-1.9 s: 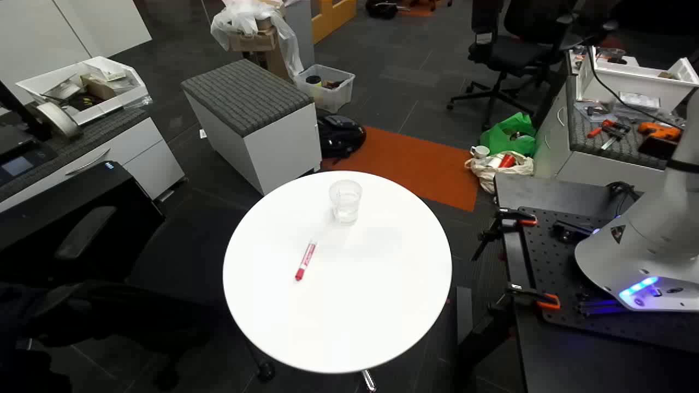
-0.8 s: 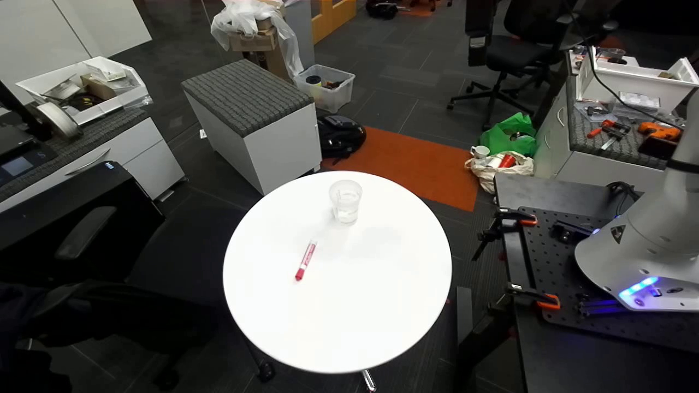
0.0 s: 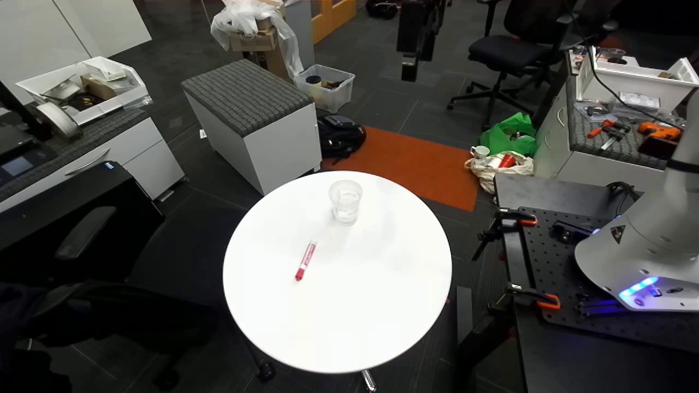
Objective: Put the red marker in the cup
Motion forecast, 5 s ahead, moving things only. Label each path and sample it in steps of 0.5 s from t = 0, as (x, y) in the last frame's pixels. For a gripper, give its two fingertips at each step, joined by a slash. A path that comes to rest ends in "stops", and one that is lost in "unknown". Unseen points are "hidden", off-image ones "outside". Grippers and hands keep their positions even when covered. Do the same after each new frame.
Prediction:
gripper: (422, 61)/(407, 80) (392, 84)/(362, 100) (387, 97)/(356, 114) (386, 106)/(353, 118) (369, 121)/(330, 122) (358, 147)/(315, 145) (344, 160)/(298, 155) (351, 167)/(307, 164) (351, 173)/(308, 172) (346, 171)/(304, 167) (337, 181)/(297, 174)

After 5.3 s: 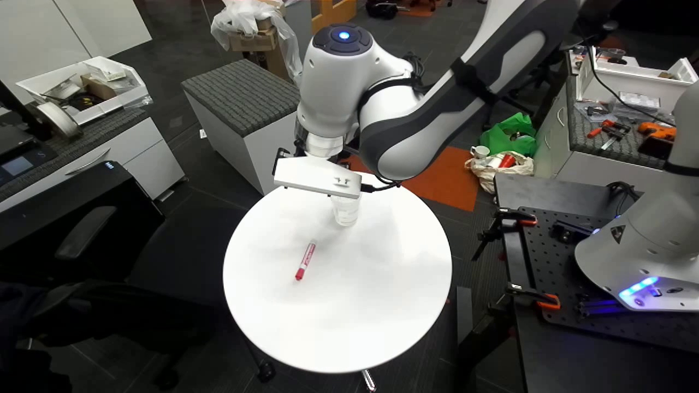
gripper: (327, 191)/(288, 185) (320, 206)/(283, 199) (318, 217)/(281, 210) (317, 234)/(282, 227) (321, 242)/(287, 234) (322, 246)/(290, 239) (321, 249)/(291, 243) (320, 251)/(290, 246) (319, 253)/(292, 248) (320, 254)/(293, 250) (316, 255)/(298, 253)

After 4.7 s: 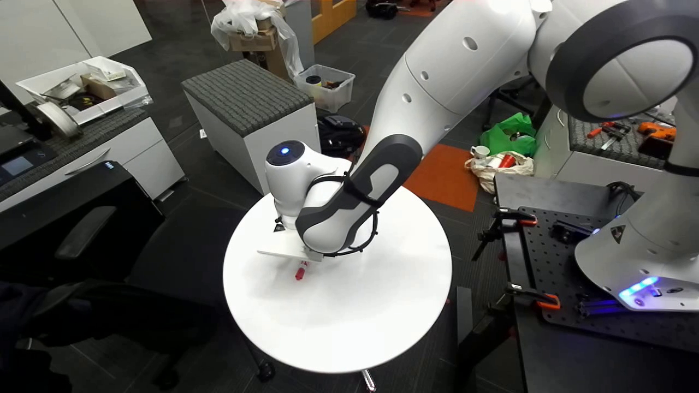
red marker: (306, 260) (306, 260) (306, 260) (297, 256) (291, 240) (293, 219) (298, 195) hidden hidden hidden hidden
gripper: (320, 255)/(294, 251) (313, 255)/(300, 254) (309, 255)/(303, 254) (299, 252)/(292, 251) (292, 237)/(284, 236) (293, 214)/(285, 213) (299, 192)/(291, 190) (304, 165)/(296, 163) (315, 149)/(307, 146) (343, 133)/(336, 130) (359, 133)/(352, 130)

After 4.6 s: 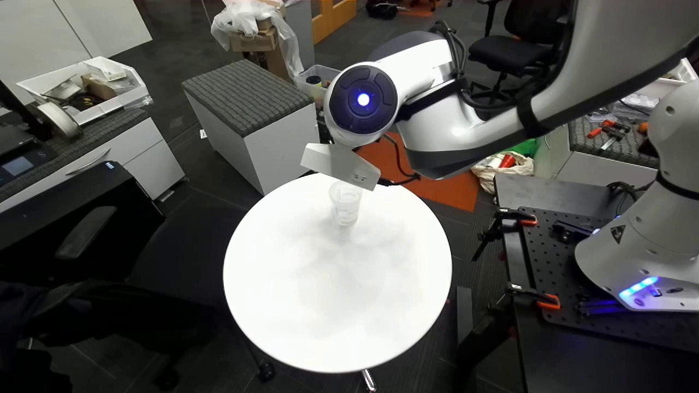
red marker: hidden hidden (346, 163) (346, 170) hidden hidden hidden hidden hidden hidden (346, 205)
gripper: (349, 131)/(341, 128) (359, 135)/(351, 133) (356, 146)/(349, 144) (358, 151)/(351, 149) (356, 158)/(349, 157) (351, 163)/(345, 161) (345, 168)/(339, 167) (345, 173)/(339, 172) (353, 177)/(336, 175) (353, 178)/(323, 174) (330, 169)/(296, 159)

